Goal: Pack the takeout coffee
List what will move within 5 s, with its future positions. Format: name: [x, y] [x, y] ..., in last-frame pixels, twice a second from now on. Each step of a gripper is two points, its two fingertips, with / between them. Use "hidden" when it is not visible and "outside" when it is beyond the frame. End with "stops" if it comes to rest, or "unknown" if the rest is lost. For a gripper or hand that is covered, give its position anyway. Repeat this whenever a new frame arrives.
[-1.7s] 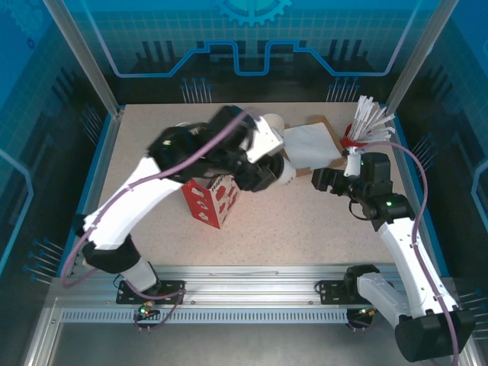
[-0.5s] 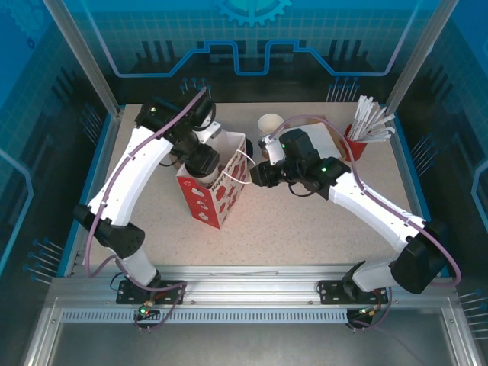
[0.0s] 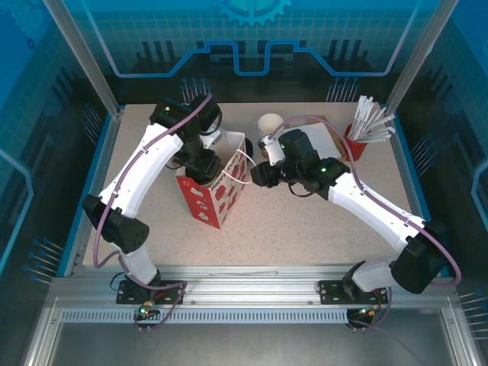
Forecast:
robot's left gripper: [192, 166]/[210, 174] [195, 169]/[212, 177] [195, 175]/[213, 181] [196, 177]/[213, 184] [196, 181]/[213, 187] [198, 183]/[215, 189] stops

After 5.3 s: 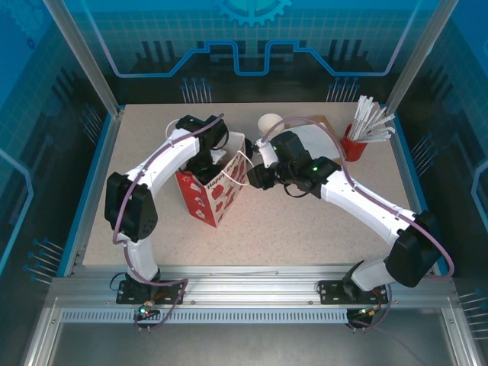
robot's left gripper: [199, 184]/[215, 190] [200, 186]/[216, 192] [200, 186]/[216, 192] [201, 186]/[217, 192] [200, 184]/[220, 192] [200, 177]/[222, 184] [201, 157]/[225, 166] [198, 133]/[222, 140] [220, 130]/[240, 133] [227, 133]/[247, 136] [231, 141]/[251, 145]
robot's right gripper: [249, 176]/[255, 173] [249, 176]/[255, 173] [249, 176]/[254, 174] [247, 178]/[255, 174] [248, 177]/[256, 173] [248, 177]/[256, 173] [248, 176]/[256, 171] [240, 161]/[258, 152] [292, 126]/[318, 123] [344, 121]/[361, 123] [368, 132]/[384, 138]

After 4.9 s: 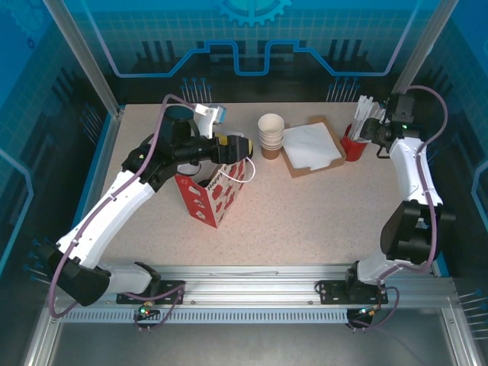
paper-wrapped straw: [374, 126] [374, 126] [374, 126] [372, 124] [360, 110] [315, 103] [243, 130] [226, 140] hidden hidden [213, 174]
robot's left gripper: [231, 141]/[251, 145] [236, 142]/[256, 148] [240, 145]/[259, 151] [241, 147]/[260, 154] [236, 146]/[257, 152] [201, 143]/[225, 148] [156, 151]/[183, 151] [154, 158]/[181, 157] [173, 152]/[195, 153] [213, 144]/[233, 149] [198, 131]/[226, 136]
robot's right gripper: [368, 131]/[384, 136] [376, 139]/[386, 144] [378, 139]/[380, 140] [377, 134]/[377, 135] [377, 118]/[378, 118] [333, 104]/[334, 104] [262, 128]/[263, 128] [232, 140]/[232, 139] [232, 146]/[242, 136] [307, 143]/[331, 140] [312, 146]/[337, 144]

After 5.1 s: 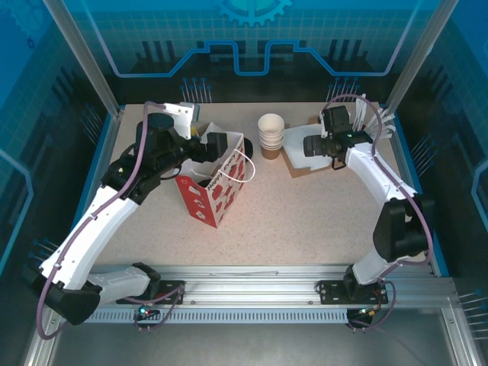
white paper napkin: [311, 146] [311, 146] [311, 146] [311, 146] [311, 146] [311, 145] [310, 141] [309, 132] [306, 109] [299, 90] [280, 107]
robot's left gripper: [196, 130]/[224, 135] [188, 129]/[217, 134] [180, 133]/[209, 137] [181, 133]/[209, 138] [183, 135]/[210, 140] [185, 135]/[211, 141] [185, 135]/[212, 141] [186, 136]/[212, 142] [188, 136]/[214, 142] [195, 133]/[218, 139] [216, 109]/[241, 119]
robot's right gripper: [311, 147]/[335, 145] [308, 148]/[332, 146] [303, 148]/[324, 146] [300, 149]/[319, 146] [301, 149]/[316, 147] [304, 149]/[312, 148] [307, 146]/[310, 146] [310, 133]/[311, 133] [315, 111]/[316, 110] [312, 94]/[314, 94] [286, 124]/[288, 123]

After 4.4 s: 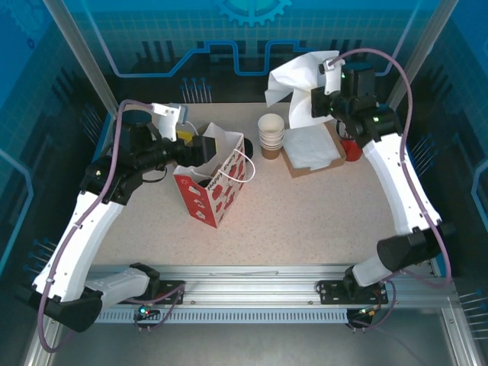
white paper napkin: [303, 87] [284, 104] [265, 121] [243, 121] [219, 111] [212, 124] [206, 136] [204, 145] [201, 142] [207, 146] [209, 148]
robot's left gripper: [193, 136]/[216, 141] [213, 115]/[238, 124] [234, 112]/[253, 118] [246, 115]/[246, 115] [200, 109]/[200, 109] [191, 123]/[192, 124] [190, 126]/[191, 126] [187, 127]/[187, 127] [184, 118]/[184, 118] [194, 133]/[194, 134] [204, 142]/[205, 143]
robot's right gripper: [315, 93]/[316, 93] [289, 120]/[291, 119] [277, 132]/[278, 131] [269, 133]/[272, 131] [275, 148]/[294, 132] [272, 154]/[292, 139] stops

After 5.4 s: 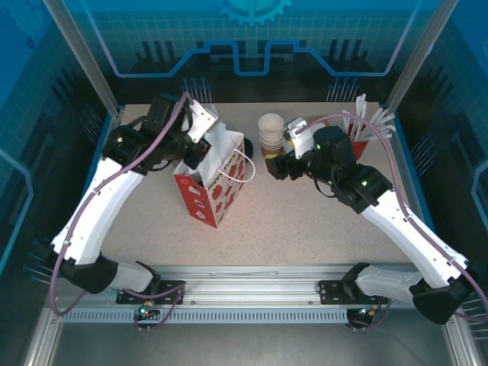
white paper napkin: [208, 150] [205, 158] [207, 156] [208, 161] stops
robot's left gripper: [206, 145]/[207, 146] [209, 152]/[216, 157] [197, 148]/[214, 157] [210, 141]/[230, 146] [209, 147]/[226, 148] [166, 133]/[191, 135] [110, 163]/[137, 148] [136, 180]/[162, 171] [147, 174]/[172, 169] [155, 175]/[179, 172] [155, 173]/[179, 170]
robot's right gripper: [269, 157]/[289, 143] [268, 157]/[289, 143] [268, 159]/[288, 146] [267, 159]/[287, 146] [267, 160]/[287, 146] [279, 156]/[303, 144] [319, 162]/[350, 158] [317, 179]/[344, 176] [320, 172]/[346, 171] [318, 171]/[344, 169] [317, 173]/[343, 171]

